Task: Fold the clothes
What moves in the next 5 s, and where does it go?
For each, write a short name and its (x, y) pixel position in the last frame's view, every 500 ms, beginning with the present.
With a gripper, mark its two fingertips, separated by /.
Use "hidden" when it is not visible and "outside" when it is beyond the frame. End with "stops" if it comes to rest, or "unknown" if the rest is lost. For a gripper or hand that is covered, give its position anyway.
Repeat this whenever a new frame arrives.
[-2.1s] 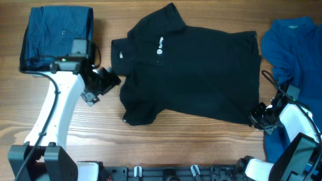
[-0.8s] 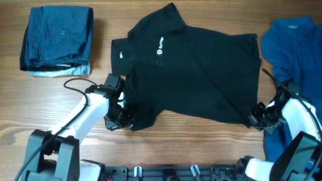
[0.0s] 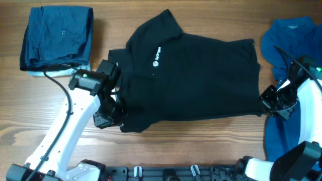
black polo shirt: (186, 77) (186, 71) (185, 66) stops
robot's left gripper: (120, 123)/(120, 123) (121, 102)/(121, 102) (124, 73)/(124, 73) (128, 65)/(128, 65) (126, 52)/(136, 49) (109, 42)/(109, 42) (66, 50)/(66, 50) stops
robot's right gripper: (261, 111)/(261, 111) (264, 100)/(264, 101) (259, 91)/(259, 91) (258, 82)/(258, 82) (252, 57)/(265, 66) (204, 63)/(204, 63) (154, 81)/(154, 81) (144, 87)/(149, 76) (144, 87)/(149, 78) (142, 90)/(147, 80) (144, 84)/(145, 83)

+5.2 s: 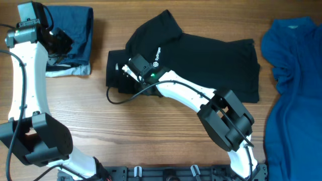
robot's left gripper: (65, 51)/(68, 49) (66, 51)/(68, 49) (65, 51)/(68, 49) (65, 51)/(68, 49) (65, 51)/(68, 49) (73, 51)/(74, 50) (128, 61)/(130, 61) (132, 72)/(133, 72) (131, 76)/(132, 76) stops
robot's right gripper: (145, 78)/(145, 78) (146, 50)/(155, 42) (150, 72)/(157, 63) (148, 71)/(155, 59) (162, 52)/(173, 41) (156, 55)/(177, 43) (195, 80)/(198, 79) (190, 84)/(193, 84) (196, 70)/(199, 70) (221, 75)/(225, 75) (229, 86)/(231, 86)

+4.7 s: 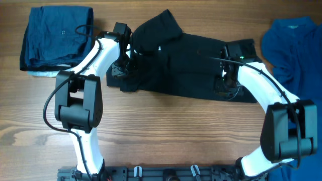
robot's left gripper: (131, 76)/(132, 76) (131, 76)/(132, 76) (132, 75)/(132, 75) (114, 54)/(122, 52) (105, 82)/(115, 78) (111, 93)/(120, 89) (109, 94)/(122, 88) (108, 94)/(123, 88) (108, 94)/(122, 88) (108, 88)/(116, 84) (109, 86)/(109, 86)
robot's right gripper: (222, 92)/(225, 92) (237, 81)/(239, 81) (246, 60)/(257, 62) (287, 59)/(308, 72) (289, 59)/(312, 74) (274, 63)/(287, 73) (239, 93)/(254, 101) (249, 90)/(262, 96) (251, 98)/(251, 98) stops

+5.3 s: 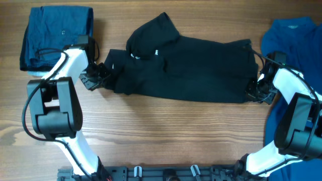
black polo shirt: (182, 66) (181, 66) (181, 66) (181, 66) (181, 66) (181, 66) (181, 66) (181, 66) (181, 67) (176, 71) (176, 71)
robot's left gripper: (104, 86)/(104, 86) (90, 76)/(99, 70) (106, 34)/(106, 34) (128, 51)/(128, 51) (122, 60)/(122, 60) (121, 46)/(121, 46) (126, 45)/(126, 45) (130, 41)/(130, 41) (125, 56)/(125, 56) (115, 59)/(115, 59) (118, 19)/(118, 19)
robot's right gripper: (250, 98)/(252, 98) (245, 95)/(260, 103) (251, 61)/(273, 72) (252, 52)/(275, 61) stops

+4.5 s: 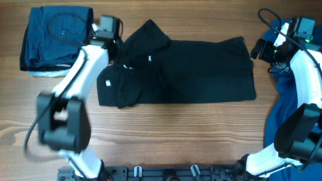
robot's left gripper: (113, 53)/(115, 53) (119, 18)/(119, 18) (121, 18)/(121, 18) (125, 23)/(125, 23) (132, 31)/(132, 31) (142, 26)/(142, 26) (142, 37)/(142, 37) (131, 38)/(131, 38) (144, 6)/(146, 6) (152, 31)/(154, 31) (141, 31)/(143, 31)
robot's right gripper: (252, 52)/(275, 61) (252, 52)/(275, 61) (252, 46)/(265, 51) (228, 40)/(228, 40) (242, 47)/(242, 47) (253, 33)/(257, 34) (250, 47)/(253, 48) (250, 48)/(253, 48) (250, 48)/(253, 48) (250, 49)/(253, 49) (246, 48)/(257, 50)

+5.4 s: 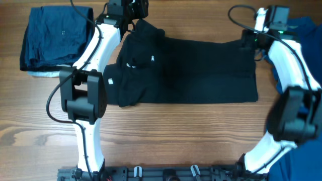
robot's left gripper: (136, 4)/(147, 3) (135, 6)/(147, 6) (136, 13)/(147, 13) (137, 20)/(148, 21) (134, 26)/(146, 27) (136, 27)/(140, 27) (137, 26)/(137, 26) (130, 19)/(131, 20) (129, 15)/(141, 17) (138, 30)/(144, 31) (138, 18)/(139, 18)
robot's right gripper: (243, 40)/(261, 40) (235, 45)/(252, 45) (242, 18)/(259, 18) (235, 36)/(246, 37) (235, 38)/(245, 39) (236, 39)/(245, 39) (240, 38)/(240, 38) (245, 37)/(245, 37) (249, 35)/(249, 35) stops

